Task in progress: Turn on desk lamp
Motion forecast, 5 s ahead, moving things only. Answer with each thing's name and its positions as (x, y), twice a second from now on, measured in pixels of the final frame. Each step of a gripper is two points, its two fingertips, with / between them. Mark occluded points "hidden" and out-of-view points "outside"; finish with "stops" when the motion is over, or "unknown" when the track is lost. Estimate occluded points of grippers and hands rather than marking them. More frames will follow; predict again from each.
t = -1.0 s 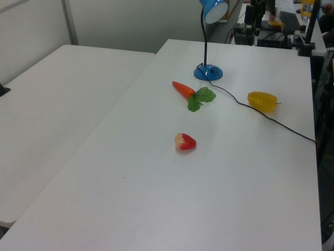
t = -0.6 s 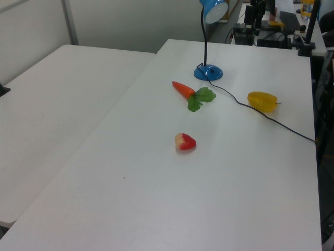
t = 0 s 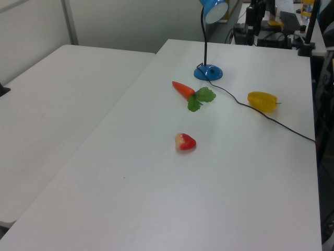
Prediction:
gripper: (257, 30)/(251, 35) (255, 34)/(255, 34) (248, 32)/(248, 32) (239, 43)/(238, 43) (229, 55)/(229, 55) (221, 62)/(221, 62) (216, 63)/(215, 63) (214, 65)/(214, 65) (216, 67)/(215, 67) (213, 65)/(213, 65) (212, 67)/(212, 67)

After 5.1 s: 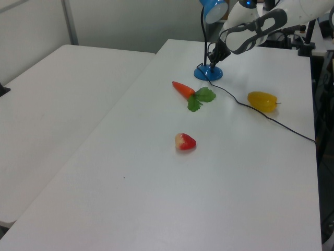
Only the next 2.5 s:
gripper: (212, 67)/(212, 67) (212, 68)/(211, 68) (212, 68)/(211, 68) (211, 68)/(211, 68) (213, 66)/(213, 66) (229, 64)/(229, 64)

